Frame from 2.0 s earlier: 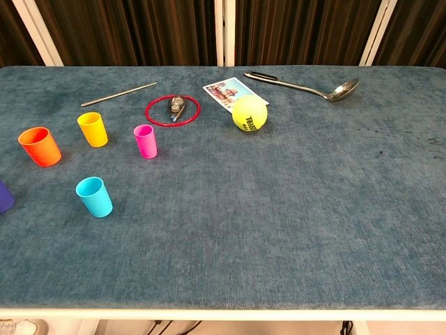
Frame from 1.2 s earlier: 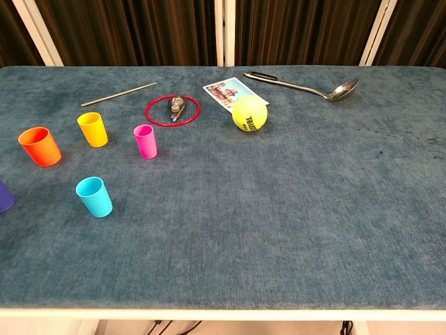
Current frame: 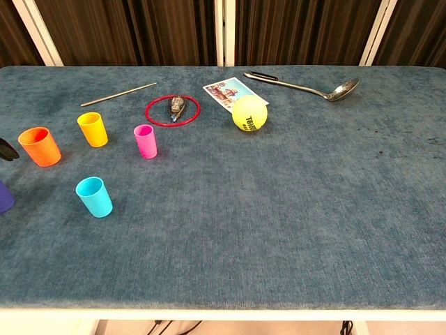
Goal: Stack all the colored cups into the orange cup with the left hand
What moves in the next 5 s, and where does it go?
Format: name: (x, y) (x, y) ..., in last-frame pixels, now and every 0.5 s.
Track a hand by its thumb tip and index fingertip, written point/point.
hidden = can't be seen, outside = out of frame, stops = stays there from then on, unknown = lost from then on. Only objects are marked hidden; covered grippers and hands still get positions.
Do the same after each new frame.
purple cup: (2, 195) (2, 195) (2, 195) (1, 162) (3, 105) (18, 110) (25, 121) (32, 132) (40, 146) stops
five-fingered robot hand: (0, 202)/(19, 156) (0, 202)/(8, 170) (0, 198)/(7, 176) outside (0, 99)/(4, 79) (16, 113)/(27, 95) (27, 126)/(38, 108) (31, 123)/(49, 100) (56, 108)/(75, 75) (86, 132)/(103, 105) (92, 132)/(104, 112)

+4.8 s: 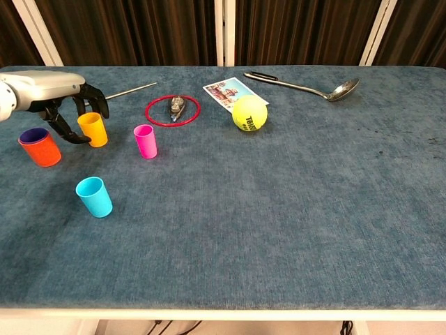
yellow cup: (93, 130) (90, 115) (63, 106) (23, 114) (26, 127) (43, 147) (43, 147) hidden hidden hidden hidden
five-fingered robot hand: (91, 140)/(107, 118) (93, 120)/(100, 104) (68, 108)/(72, 95) (31, 117)/(35, 103) (34, 131)/(38, 118) (41, 131)/(72, 82) (23, 163)/(67, 108) (53, 206)/(99, 143) (82, 216)/(122, 162) (94, 213)/(121, 179) (102, 208)/(115, 192)

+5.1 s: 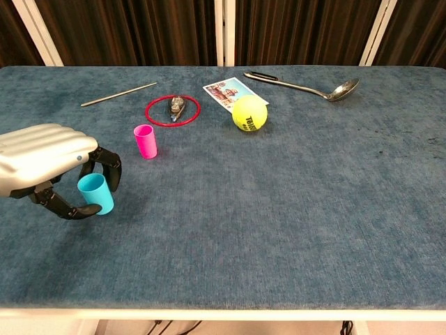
light blue cup: (96, 193) (38, 114) (26, 122) (39, 141) (43, 146) (43, 146) hidden hidden (43, 146) stops
pink cup: (146, 141) (146, 141) (146, 141) (146, 141) (146, 141) (146, 141) (146, 141) (145, 139) (137, 119) (37, 104) (32, 119)
five-fingered robot hand: (102, 207)/(114, 191) (49, 127)/(56, 110) (37, 132)/(41, 118) (41, 136)/(59, 103) (78, 134)/(103, 92) (121, 144)/(149, 105) (142, 150)/(163, 123) (150, 141)/(155, 129) (141, 120)/(146, 107) (42, 107)/(49, 93) (37, 122)/(44, 108)

